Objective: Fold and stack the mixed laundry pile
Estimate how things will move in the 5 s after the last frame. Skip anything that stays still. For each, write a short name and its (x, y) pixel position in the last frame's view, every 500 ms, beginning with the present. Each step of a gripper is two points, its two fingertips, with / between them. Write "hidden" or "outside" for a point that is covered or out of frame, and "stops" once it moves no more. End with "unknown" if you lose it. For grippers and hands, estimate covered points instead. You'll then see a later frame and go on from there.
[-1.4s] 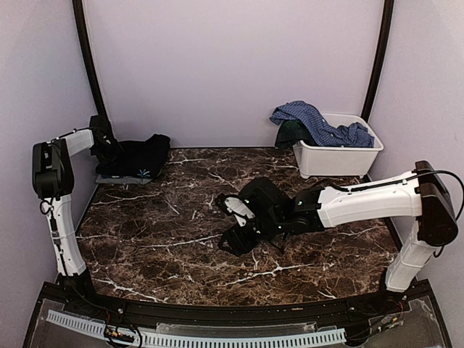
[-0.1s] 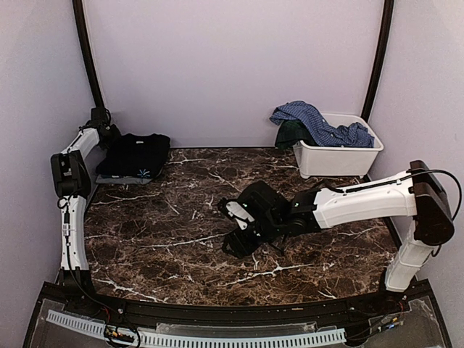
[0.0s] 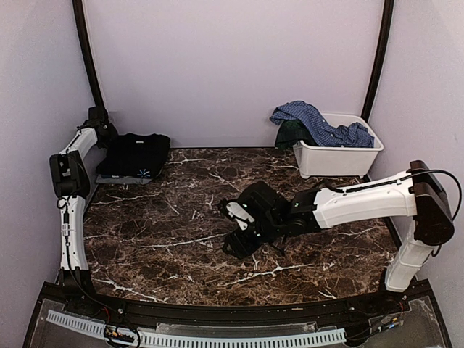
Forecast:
green plaid skirt: (300, 136) (300, 136) (300, 136) (300, 136) (300, 136) (300, 136) (300, 136) (300, 135) (303, 134) (317, 126) (328, 112)
blue checked shirt: (322, 127) (322, 127) (322, 127) (322, 127) (322, 127) (322, 127) (322, 127) (322, 127) (324, 126) (327, 124) (331, 116)
robot's left gripper: (109, 141)/(116, 136) (106, 131)/(116, 126) (120, 149)/(127, 145) (109, 150)/(127, 140) (107, 96)/(129, 84) (147, 138)/(172, 137) (142, 142)/(167, 139) (146, 144)/(170, 141) (148, 145)/(172, 141) stops
robot's right gripper: (224, 250)/(238, 239) (226, 242)/(242, 230) (232, 237)/(248, 226) (239, 228)/(262, 215) (309, 136)/(336, 137) (294, 106)/(318, 105) (272, 141)/(294, 129) (278, 150)/(289, 128) (290, 119)/(290, 119) (318, 91)/(318, 91) (346, 62)/(346, 62)

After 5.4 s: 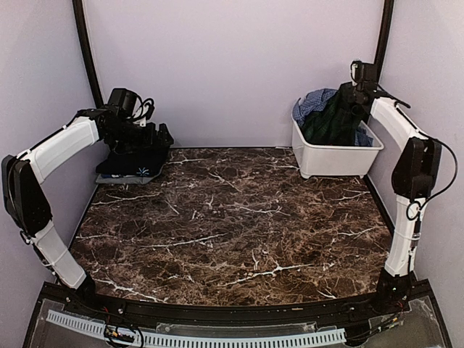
green plaid skirt: (333, 121) (344, 100) (352, 94) (319, 94) (280, 110) (224, 197) (238, 234) (246, 229) (242, 201) stops
blue checked shirt: (330, 119) (334, 117) (328, 127) (332, 128) stops
robot's left gripper: (150, 147)/(173, 142) (151, 148)/(174, 143) (151, 149)/(174, 144) (151, 150)/(175, 144) (143, 142)/(166, 134) (126, 154)/(147, 140) (179, 193)/(203, 196) (186, 243)/(199, 245) (200, 160)/(213, 159) (193, 228)/(206, 231) (225, 235)/(239, 240)
robot's right gripper: (358, 88)/(358, 88) (365, 47)/(365, 47) (370, 19)/(370, 19) (352, 18)/(352, 18) outside (279, 103)/(279, 103) (313, 198)/(313, 198) (317, 196)/(317, 196) (304, 217)/(304, 217) (310, 223)/(313, 224) (311, 223)/(312, 223)

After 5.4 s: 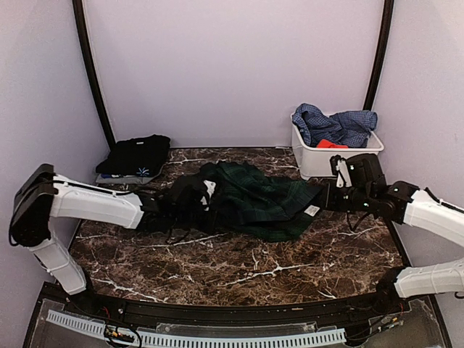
green plaid skirt: (250, 201) (248, 209) (246, 230) (245, 235) (246, 233) (246, 232) (241, 224) (239, 215) (236, 217) (236, 215) (236, 203)
robot's left gripper: (220, 217)/(221, 217) (182, 204)/(183, 204) (183, 241)/(184, 242) (193, 233)/(194, 234) (192, 226)/(192, 226) (187, 223)/(188, 223) (181, 220)/(182, 220) (180, 245)/(194, 248) (199, 266)/(217, 270) (221, 256)/(238, 257) (218, 259)/(236, 257)
robot's right gripper: (316, 196)/(316, 196) (317, 201)/(318, 201) (295, 258)/(312, 255) (260, 251)/(277, 238) (229, 253)/(248, 239) (228, 268)/(249, 248) (254, 219)/(254, 219) (245, 164)/(245, 164) (239, 165)/(239, 165) (241, 162)/(242, 162) (242, 161)/(243, 160)

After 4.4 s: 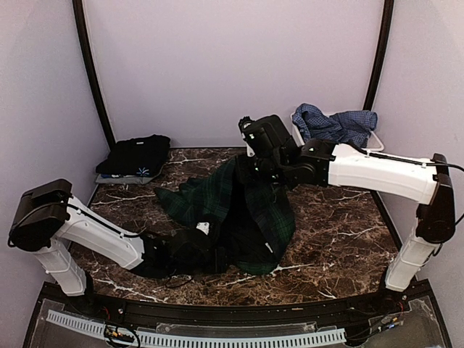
green plaid skirt: (236, 217) (236, 205) (236, 194) (231, 174) (218, 176) (222, 151) (224, 151) (215, 199) (208, 214) (209, 214) (229, 218)
robot's left gripper: (217, 256)/(234, 256) (221, 258)/(240, 258) (222, 252)/(234, 248) (189, 173)/(190, 173) (149, 157)/(150, 158) (159, 107)/(160, 107) (167, 113)/(168, 113) (150, 210)/(172, 216) (138, 224)/(166, 222) (147, 256)/(161, 253) (165, 278)/(183, 279)
robot's right gripper: (241, 163)/(241, 162) (242, 161)/(242, 161) (247, 153)/(248, 153) (286, 104)/(287, 104) (286, 126)/(287, 126) (279, 90)/(279, 90) (283, 100)/(283, 100) (277, 222)/(300, 215) (269, 231)/(288, 230) (266, 245)/(269, 245) (301, 220)/(302, 220)

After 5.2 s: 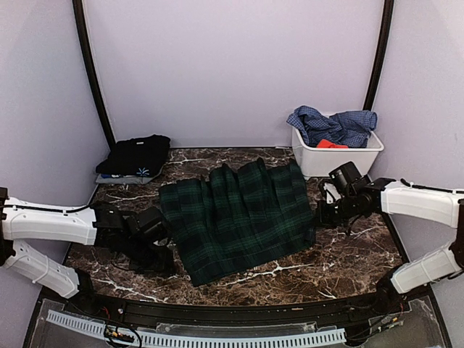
green plaid skirt: (239, 220) (243, 222) (243, 231) (236, 233) (231, 231) (231, 233) (231, 241) (231, 242) stops
robot's left gripper: (156, 271)/(175, 271) (200, 234)/(218, 238) (214, 281)/(227, 286) (209, 244)/(225, 246) (213, 255)/(229, 253) (198, 233)/(219, 231) (200, 207)/(224, 198) (201, 207)/(222, 195) (202, 201)/(221, 185) (213, 187)/(217, 183) (203, 172)/(204, 171)
robot's right gripper: (312, 223)/(312, 223) (316, 230)/(317, 230) (312, 216)/(312, 216) (295, 191)/(295, 191) (269, 184)/(269, 184) (274, 236)/(274, 236) (270, 228)/(270, 227) (274, 217)/(274, 217) (275, 219)/(275, 219) (277, 217)/(277, 217) (281, 209)/(281, 209)

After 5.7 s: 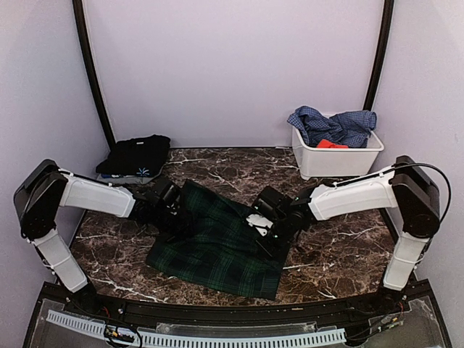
green plaid skirt: (220, 243) (221, 216) (218, 222) (221, 219) (223, 216) (224, 217) (219, 219) (214, 221) (211, 221) (210, 223) (208, 225)
robot's left gripper: (191, 235)/(192, 235) (192, 186)/(193, 186) (175, 211)/(176, 211) (183, 231)/(184, 231) (173, 204)/(174, 203) (172, 224)/(182, 220) (166, 238)/(179, 232) (195, 255)/(203, 251) (206, 255)/(207, 254) (206, 255)/(208, 254) (198, 257)/(205, 252)
robot's right gripper: (261, 254)/(262, 254) (264, 212)/(264, 211) (255, 239)/(255, 239) (255, 248)/(256, 248) (248, 234)/(248, 233) (244, 256)/(244, 255) (234, 258)/(234, 258) (221, 260)/(221, 260) (217, 253)/(218, 253) (215, 271)/(215, 270) (212, 272)/(213, 272)

